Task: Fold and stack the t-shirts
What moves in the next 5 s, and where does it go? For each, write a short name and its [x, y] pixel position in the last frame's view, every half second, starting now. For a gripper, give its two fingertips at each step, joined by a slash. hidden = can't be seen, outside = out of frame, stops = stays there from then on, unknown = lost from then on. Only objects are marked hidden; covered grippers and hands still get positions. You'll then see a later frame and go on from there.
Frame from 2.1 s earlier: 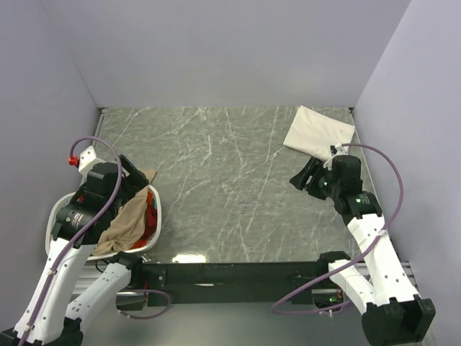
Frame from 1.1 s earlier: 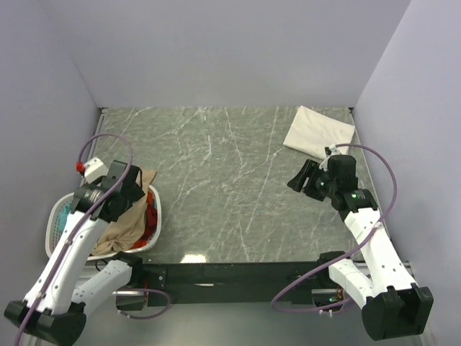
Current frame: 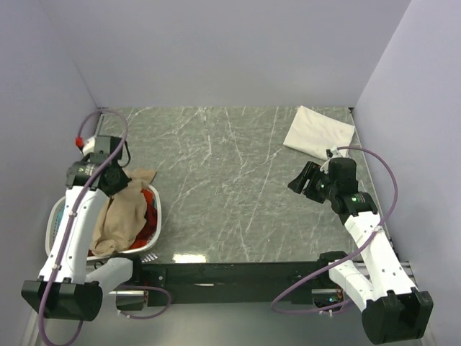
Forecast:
tan t-shirt: [120, 213] [156, 183] [193, 153] [228, 170] [230, 169] [230, 169] [230, 169] [230, 167] [229, 154] [240, 159] [250, 181]
robot's left gripper: [118, 187]/[118, 187] [113, 137]/[113, 137] [165, 91]/[165, 91] [180, 146]/[198, 136] [182, 186]/[199, 178] [187, 195]/[203, 191] [197, 194]/[202, 192] [201, 187]/[201, 187] [190, 144]/[190, 144] [175, 126]/[175, 126] [194, 142]/[203, 137]
robot's right gripper: [289, 184]/[302, 190] [289, 185]/[302, 190] [291, 186]/[304, 191] [294, 188]/[307, 194] [286, 182]/[298, 189] [271, 159]/[283, 165] [271, 151]/[282, 157] [274, 157]/[274, 157] [290, 139]/[290, 139] [328, 136]/[328, 136] [325, 174]/[325, 174]

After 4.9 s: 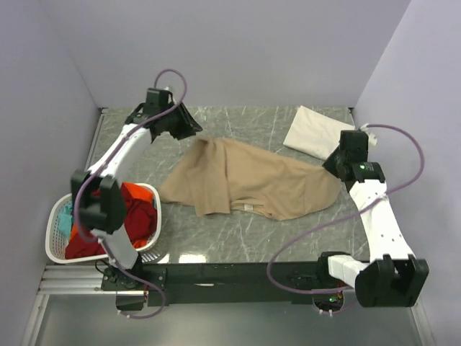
tan t-shirt: [250, 180] [249, 185] [251, 183] [239, 176] [236, 174] [236, 174] [236, 173] [234, 167] [232, 163] [229, 165] [228, 167]
robot's left gripper: [196, 133]/[202, 129] [211, 176]/[223, 170] [215, 191]/[228, 185] [207, 138]/[220, 134] [209, 171]/[225, 167] [201, 201]/[217, 195] [204, 205]/[218, 199] [212, 198]/[212, 198] [192, 147]/[192, 147] [192, 153]/[207, 147] [195, 214]/[203, 212]
robot's right gripper: [329, 165]/[329, 165] [316, 186]/[316, 186] [302, 180]/[302, 180] [283, 185]/[286, 188] [278, 194]/[284, 197] [269, 207]/[275, 209] [265, 217]/[271, 218] [261, 214]/[261, 214] [249, 201]/[249, 201] [249, 187]/[256, 189] [259, 192]/[266, 194]

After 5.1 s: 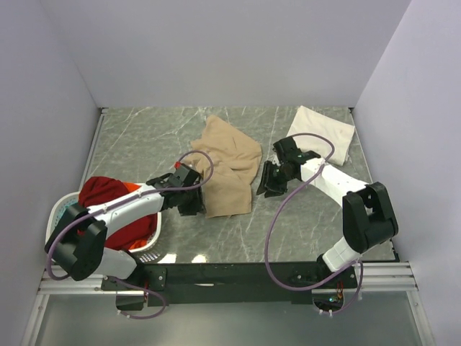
tan t-shirt: [228, 167] [228, 167] [228, 167] [221, 165] [214, 168] [213, 168] [224, 161] [256, 140] [222, 169] [211, 172] [211, 172]
robot's left gripper: [197, 213]/[205, 211] [204, 213]/[212, 212] [207, 213]/[207, 213] [161, 150]/[161, 150] [150, 162]/[150, 162] [150, 165]/[150, 165] [141, 161]/[141, 161] [116, 164]/[116, 164] [134, 169]/[134, 169] [140, 172]/[140, 172] [143, 171]/[143, 171]
robot's right gripper: [258, 193]/[265, 195] [260, 196]/[267, 198] [261, 195]/[268, 197] [256, 175]/[263, 177] [253, 170]/[260, 173] [249, 176]/[256, 178] [253, 164]/[253, 164] [295, 87]/[295, 87] [247, 106]/[256, 108] [270, 179]/[276, 180] [269, 196]/[274, 197]

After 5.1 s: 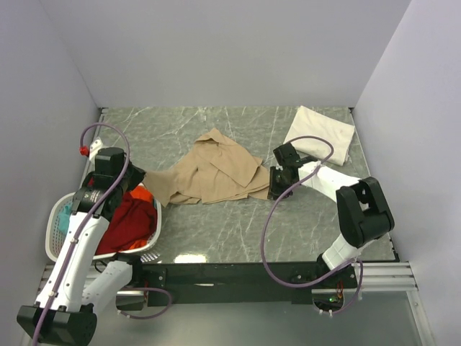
tan t-shirt: [211, 172] [211, 172] [211, 172] [211, 173] [211, 171] [214, 154] [234, 150] [245, 143] [232, 101] [229, 122] [238, 174]
robot's left gripper: [142, 170]/[142, 170] [142, 171]/[142, 171] [142, 172]/[142, 172] [142, 174]/[142, 174] [147, 173]/[147, 173] [93, 89]/[93, 89] [71, 91]/[71, 91] [126, 68]/[126, 68] [118, 19]/[118, 19] [27, 33]/[27, 33] [147, 18]/[147, 18]
robot's right gripper: [269, 197]/[273, 198] [267, 197]/[272, 198] [267, 197]/[271, 197] [267, 197]/[269, 198] [266, 180]/[266, 180] [325, 88]/[325, 88] [388, 84]/[388, 84] [344, 76]/[344, 76] [364, 50]/[364, 50] [460, 65]/[460, 65] [392, 84]/[392, 84]

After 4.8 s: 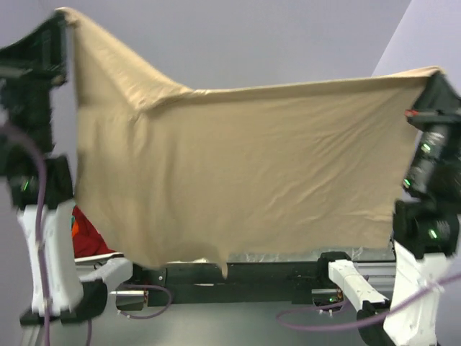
tan t-shirt: [227, 162] [261, 199] [261, 196] [261, 196] [261, 196] [257, 182] [256, 175] [256, 175] [256, 175] [257, 172] [260, 166]
robot's left gripper: [67, 7]/[67, 7] [197, 123]/[204, 112] [205, 133]/[215, 124] [200, 175]/[213, 166] [194, 182]/[207, 174] [193, 162]/[206, 155] [193, 151]/[206, 144] [186, 148]/[201, 140] [184, 170]/[198, 163] [188, 169]/[201, 161] [194, 152]/[207, 145]
robot's right gripper: [435, 68]/[435, 68] [340, 140]/[351, 148] [323, 142]/[335, 150] [288, 184]/[299, 190] [284, 188]/[293, 194] [278, 178]/[288, 184] [277, 168]/[287, 175] [276, 168]/[287, 174] [279, 189]/[289, 195] [281, 186]/[292, 192] [286, 174]/[296, 180]

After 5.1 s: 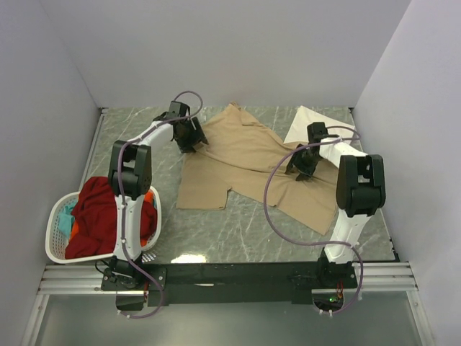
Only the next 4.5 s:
robot's left gripper: [195, 151]/[208, 144] [197, 146]/[212, 140] [178, 160]/[189, 157] [175, 192]/[181, 191] [175, 201]/[180, 200] [176, 202]/[182, 200] [180, 200]/[180, 200] [176, 189]/[176, 189] [161, 176]/[161, 176] [159, 170]/[159, 170]
robot's right gripper: [287, 173]/[297, 179] [289, 164]/[299, 170] [288, 156]/[298, 162] [287, 166]/[297, 172] [288, 170]/[297, 176] [288, 171]/[298, 177] [288, 172]/[298, 177] [292, 187]/[303, 193] [288, 205]/[298, 211] [279, 199]/[290, 204]

